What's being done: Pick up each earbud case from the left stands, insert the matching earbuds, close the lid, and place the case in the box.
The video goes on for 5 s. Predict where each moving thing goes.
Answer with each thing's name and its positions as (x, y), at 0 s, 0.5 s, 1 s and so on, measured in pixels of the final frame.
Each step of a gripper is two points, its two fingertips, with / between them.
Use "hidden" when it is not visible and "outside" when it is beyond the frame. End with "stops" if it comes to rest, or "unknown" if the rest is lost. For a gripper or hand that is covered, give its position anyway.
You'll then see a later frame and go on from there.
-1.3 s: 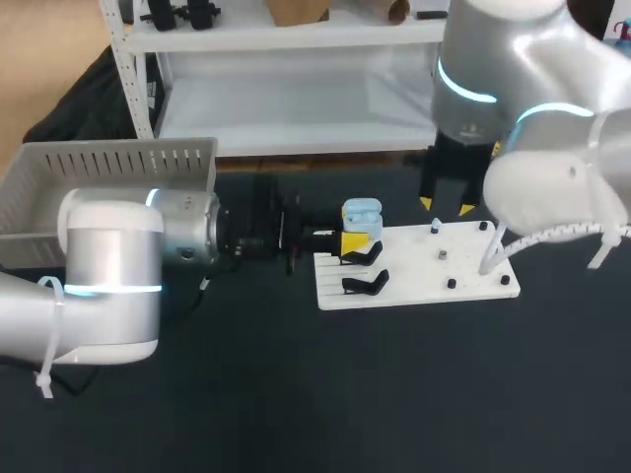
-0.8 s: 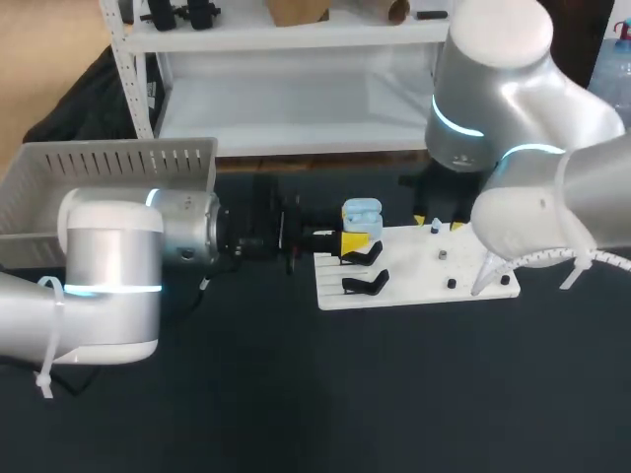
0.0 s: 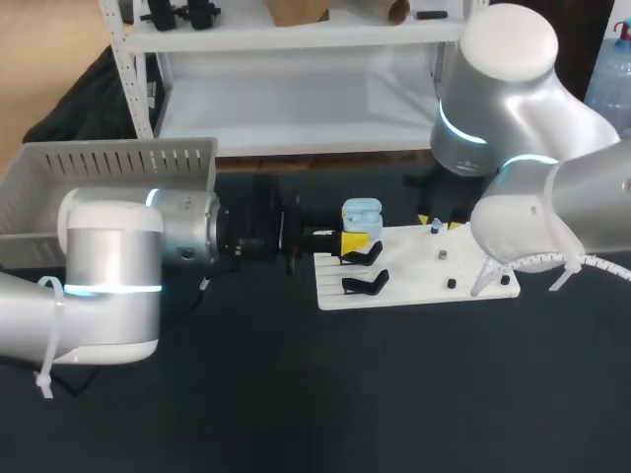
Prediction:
light blue earbud: (436, 225) (436, 225) (436, 225) (437, 224) (442, 218) (460, 195) (464, 179) (461, 170) (429, 175) (379, 190) (358, 201)
robot's right gripper: (430, 221)/(450, 226) (434, 222)/(451, 227) (432, 223)/(448, 228) (435, 226)/(444, 229) (437, 219)/(447, 222) (458, 197)/(468, 199) (464, 177)/(475, 177) (460, 168)/(472, 168) (425, 172)/(437, 170) (372, 192)/(384, 189) (354, 204)/(365, 201)

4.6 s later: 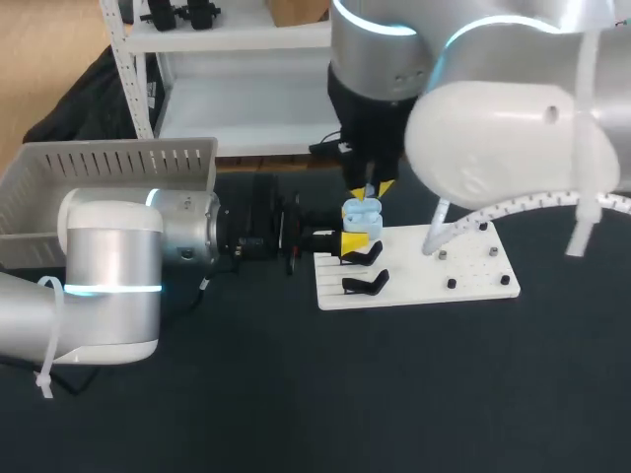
light blue earbud: (369, 193) (357, 202) (354, 209) (355, 209) (356, 209) (357, 210) (356, 213) (355, 216) stops
robot's right gripper: (365, 195)/(377, 192) (353, 205)/(365, 202) (350, 213)/(362, 209) (353, 211)/(365, 208) (354, 214)/(365, 211) (353, 214)/(364, 211) (352, 216)/(363, 213) (344, 215)/(369, 207) (369, 180)/(410, 170) (365, 184)/(425, 171) (370, 199)/(430, 184)

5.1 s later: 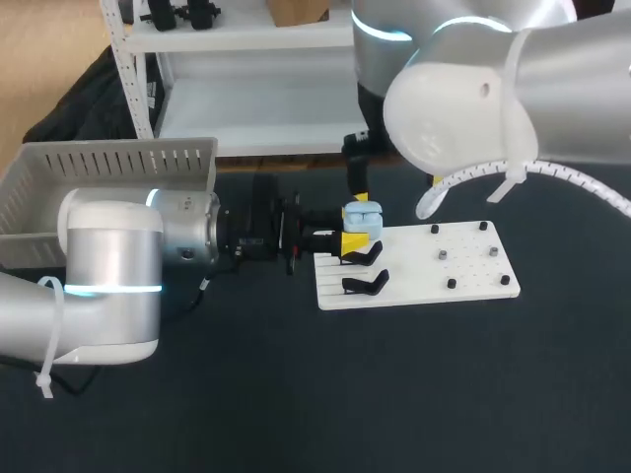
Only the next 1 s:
light blue earbud case: (363, 221) (363, 225) (297, 181)
robot's left gripper: (367, 224)/(368, 236) (367, 224)/(368, 236) (304, 181)/(305, 194)
robot's right gripper: (370, 201)/(430, 186) (374, 180)/(437, 170) (422, 173)/(486, 166)

